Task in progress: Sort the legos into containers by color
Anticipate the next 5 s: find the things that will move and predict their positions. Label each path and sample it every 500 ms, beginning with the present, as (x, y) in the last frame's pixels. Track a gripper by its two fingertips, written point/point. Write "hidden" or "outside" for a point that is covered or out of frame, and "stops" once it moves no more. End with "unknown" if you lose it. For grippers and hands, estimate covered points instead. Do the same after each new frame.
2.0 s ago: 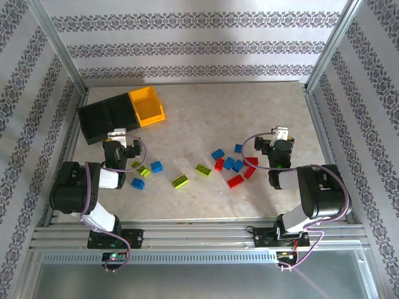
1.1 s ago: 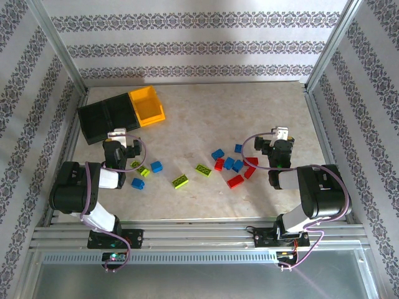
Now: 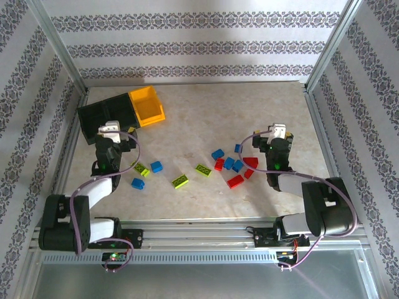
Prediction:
black and yellow three-bin container: (122, 115) (122, 115) (122, 115) (123, 114) (135, 117) (158, 124) (174, 126) (183, 121) stops
robot's left gripper: (108, 130)/(130, 129) (103, 113)/(125, 107) (117, 109)/(137, 103) (129, 112)/(139, 108) (140, 114)/(144, 113) (167, 127)/(171, 126) (187, 129)/(191, 129) (191, 124)/(201, 123) (185, 114)/(206, 112) (148, 133)/(171, 131) (122, 163)/(144, 156)
robot's right gripper: (260, 131)/(282, 133) (259, 129)/(283, 131) (263, 132)/(286, 134) (263, 132)/(286, 135) (263, 132)/(286, 135) (263, 132)/(286, 135) (265, 130)/(288, 134) (265, 130)/(289, 133) (265, 130)/(289, 134) (266, 139)/(288, 146) (263, 153)/(286, 162)

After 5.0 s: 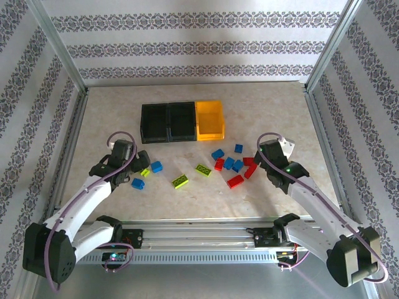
robot's left gripper: (123, 166)/(144, 158) (127, 170)/(143, 162) (130, 170)/(144, 163) (131, 170)/(143, 164) (134, 170)/(142, 166) (134, 157)/(140, 155) (138, 145)/(144, 143) (148, 121)/(154, 120) (154, 117)/(160, 116) (155, 120)/(161, 120) (156, 124)/(161, 123)

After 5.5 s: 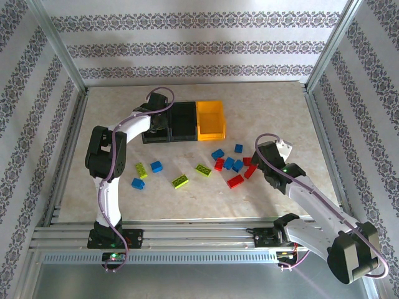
robot's left gripper: (155, 124)/(161, 123) (154, 124)/(161, 123) (152, 117)/(163, 116) (140, 121)/(161, 117) (126, 136)/(148, 130) (117, 147)/(140, 140) (116, 150)/(138, 143) stops
robot's right gripper: (260, 156)/(282, 166) (260, 157)/(282, 167) (258, 161)/(279, 171) (253, 165)/(270, 173) (249, 162)/(263, 168) (246, 160)/(257, 165) (237, 160)/(248, 164) (234, 161)/(244, 165) (232, 160)/(242, 165) (234, 163)/(242, 166) (234, 163)/(240, 165)

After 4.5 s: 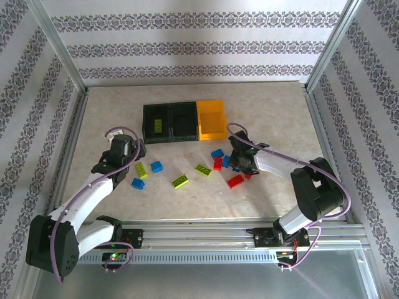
blue lego brick: (238, 166) hidden hidden hidden hidden hidden (214, 127) stops
robot's right gripper: (234, 163)/(242, 166) (234, 162)/(240, 164) (219, 132)/(224, 133) (207, 121)/(212, 121) (208, 125)/(216, 125) (210, 118)/(219, 119) (234, 137)/(245, 139) (233, 144)/(244, 147) (235, 147)/(244, 150) (237, 147)/(242, 148) (223, 129)/(228, 130)

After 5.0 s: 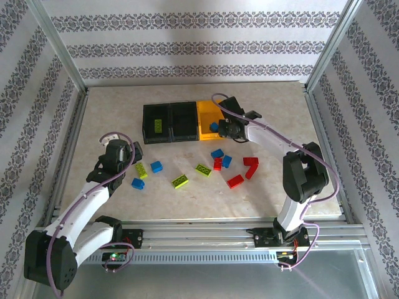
robot's right gripper: (224, 131)/(230, 132) (211, 118)/(216, 118) (207, 116)/(214, 116) (206, 116)/(215, 116) (213, 121)/(223, 122) (232, 140)/(243, 142) (248, 164)/(260, 168) (248, 168)/(259, 173) (247, 169)/(256, 173) stops

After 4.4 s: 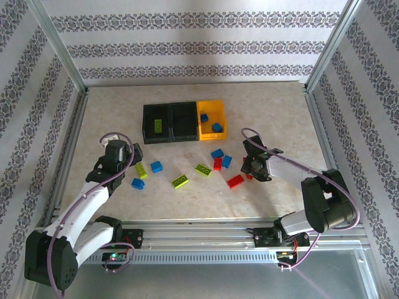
long red lego brick: (251, 171) (248, 168) (245, 164) (243, 161) hidden hidden hidden hidden (187, 134) stops
robot's right gripper: (247, 169)/(257, 173) (247, 169)/(255, 173) (249, 169)/(255, 171) (237, 156)/(242, 158) (196, 129)/(201, 129) (178, 122)/(183, 121) (182, 125)/(187, 124) (188, 133)/(193, 133) (187, 130)/(196, 130) (199, 131)/(213, 132) (233, 156)/(249, 163)

